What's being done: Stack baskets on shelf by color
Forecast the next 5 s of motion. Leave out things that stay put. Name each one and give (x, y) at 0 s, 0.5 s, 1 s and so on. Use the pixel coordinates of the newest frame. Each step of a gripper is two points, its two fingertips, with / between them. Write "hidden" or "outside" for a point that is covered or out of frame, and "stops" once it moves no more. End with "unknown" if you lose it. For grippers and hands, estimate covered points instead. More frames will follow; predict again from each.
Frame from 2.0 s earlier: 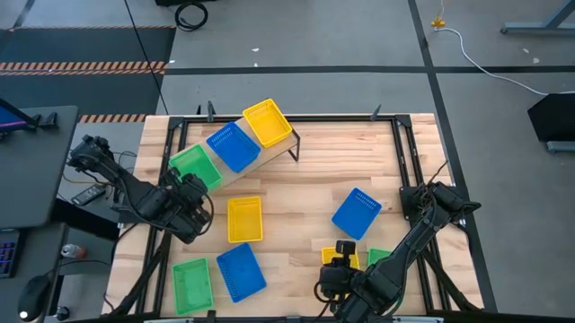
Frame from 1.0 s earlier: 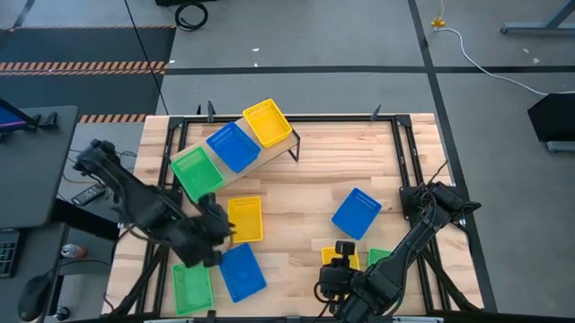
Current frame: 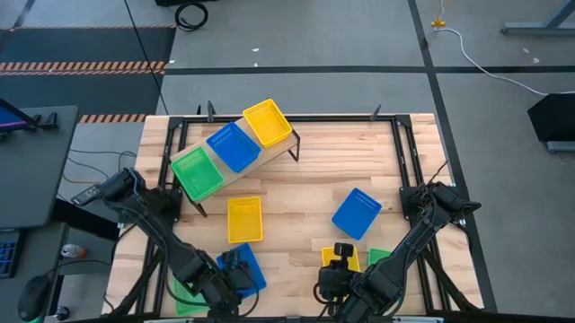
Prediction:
blue plastic basket: (241, 272) (241, 270) (242, 268) (255, 270) (256, 201) (247, 169) (237, 137) (235, 136) (236, 141) stops
robot's left gripper: (247, 283)/(247, 296) (246, 290)/(246, 304) (247, 290)/(247, 296) (252, 294)/(252, 294) (257, 222)/(257, 222) (244, 163)/(245, 163) (242, 148)/(243, 149) (242, 157)/(242, 157) (246, 157)/(248, 160) (245, 155)/(248, 160) (240, 145)/(242, 150)
robot's right gripper: (321, 276)/(322, 269) (321, 276)/(322, 269) (321, 276)/(322, 269) (321, 276)/(322, 269) (317, 274)/(318, 267) (304, 236)/(306, 230) (301, 213)/(302, 206) (300, 211)/(302, 205) (301, 212)/(302, 206) (301, 213)/(302, 207) (279, 245)/(279, 238)

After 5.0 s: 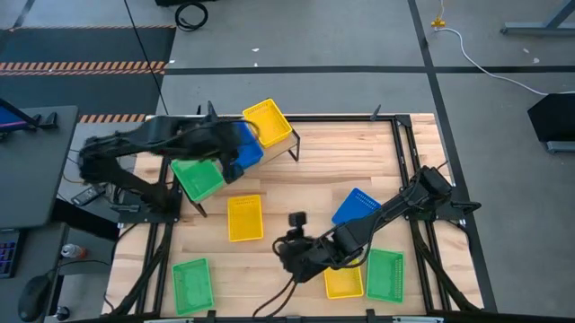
yellow plastic basket: (245, 218) (245, 218) (245, 218) (246, 218) (248, 216) (253, 210) (259, 181) (263, 140) (265, 122) (265, 116) (266, 115)
robot's left gripper: (240, 145)/(242, 150) (233, 182)/(234, 186) (224, 215)/(224, 218) (216, 232)/(216, 234) (221, 245)/(221, 247) (220, 252)/(220, 254) (220, 252)/(220, 253) (220, 252)/(220, 253) (222, 248)/(222, 249) (228, 238)/(228, 240) (228, 237)/(229, 239)
robot's right gripper: (279, 245)/(279, 238) (265, 252)/(263, 242) (255, 256)/(253, 242) (255, 245)/(253, 232) (259, 237)/(259, 233) (267, 237)/(267, 236) (276, 204)/(276, 203) (283, 160)/(283, 159) (286, 139)/(285, 139) (287, 130)/(287, 129) (285, 132)/(285, 131)

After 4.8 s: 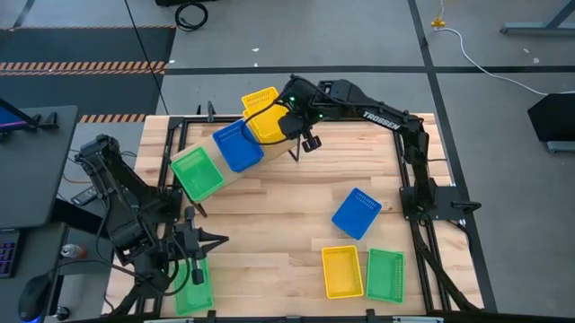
robot's left gripper: (228, 238)/(229, 239) (229, 238)/(229, 239) (230, 241)/(231, 242) (232, 242)/(232, 244) (232, 242)/(232, 244) (230, 257)/(230, 260) (220, 286)/(220, 290) (206, 300)/(206, 304) (204, 298)/(204, 309) (197, 304)/(197, 318) (198, 298)/(199, 314)
robot's right gripper: (286, 130)/(286, 129) (285, 132)/(285, 131) (287, 130)/(286, 129) (288, 134)/(287, 132) (288, 134)/(285, 128) (288, 136)/(285, 128) (297, 167)/(296, 159) (317, 204)/(315, 196) (322, 228)/(322, 220) (322, 251)/(323, 242) (322, 260)/(322, 251)

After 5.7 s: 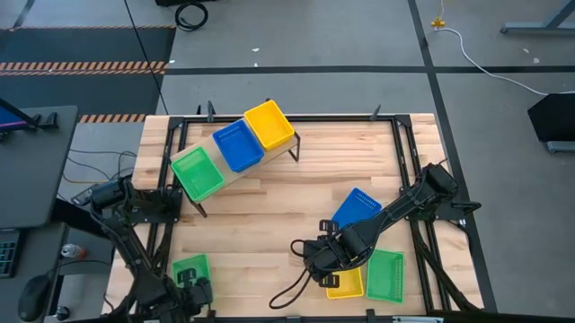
green plastic basket: (192, 283) (213, 256) (233, 229) (245, 199) (234, 176) (210, 168) (199, 169) stops
robot's left gripper: (202, 306)/(202, 307) (213, 301)/(213, 302) (232, 258)/(232, 259) (245, 224)/(245, 225) (233, 186)/(234, 187) (208, 182)/(208, 183) (201, 183)/(202, 184) (202, 178)/(203, 180) (201, 175)/(204, 182) (207, 184)/(210, 192) (209, 188)/(212, 195)

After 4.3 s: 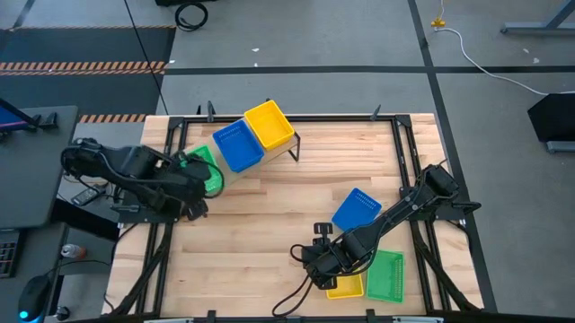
robot's left gripper: (203, 183)/(207, 191) (208, 185)/(211, 193) (210, 180)/(213, 188) (208, 207)/(209, 214) (220, 197)/(221, 204) (221, 187)/(223, 194) (243, 201)/(244, 209) (272, 215)/(272, 223) (282, 211)/(280, 219) (277, 232)/(273, 240) (270, 249)/(266, 258)
robot's right gripper: (312, 261)/(312, 252) (312, 261)/(312, 252) (314, 264)/(313, 255) (314, 267)/(314, 258) (313, 268)/(312, 258) (313, 268)/(312, 259) (314, 271)/(313, 261) (338, 302)/(339, 293) (361, 303)/(365, 295) (351, 307)/(355, 299) (343, 301)/(346, 292)

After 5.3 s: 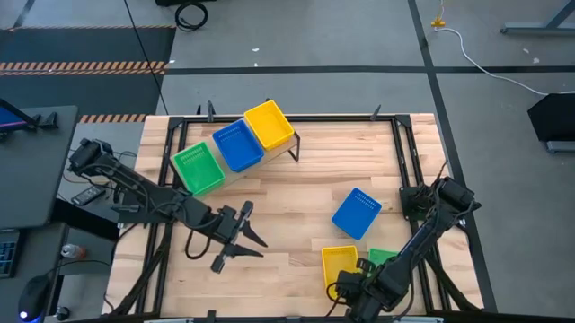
yellow plastic basket: (342, 272) (344, 267) (339, 261) (314, 223) (291, 165) (276, 128) (269, 110) (270, 116) (269, 122) stops
robot's left gripper: (267, 247)/(263, 256) (257, 248)/(253, 257) (256, 245)/(253, 254) (250, 242)/(249, 252) (248, 248)/(246, 258) (249, 239)/(249, 249) (252, 234)/(253, 244) stops
robot's right gripper: (348, 299)/(350, 290) (355, 293)/(356, 284) (346, 284)/(346, 283) (327, 243)/(327, 242) (305, 192)/(305, 191) (287, 139)/(287, 139) (282, 132)/(282, 132) (285, 133)/(284, 130) (285, 135)/(283, 129) (292, 138)/(291, 129) (313, 189)/(314, 181)

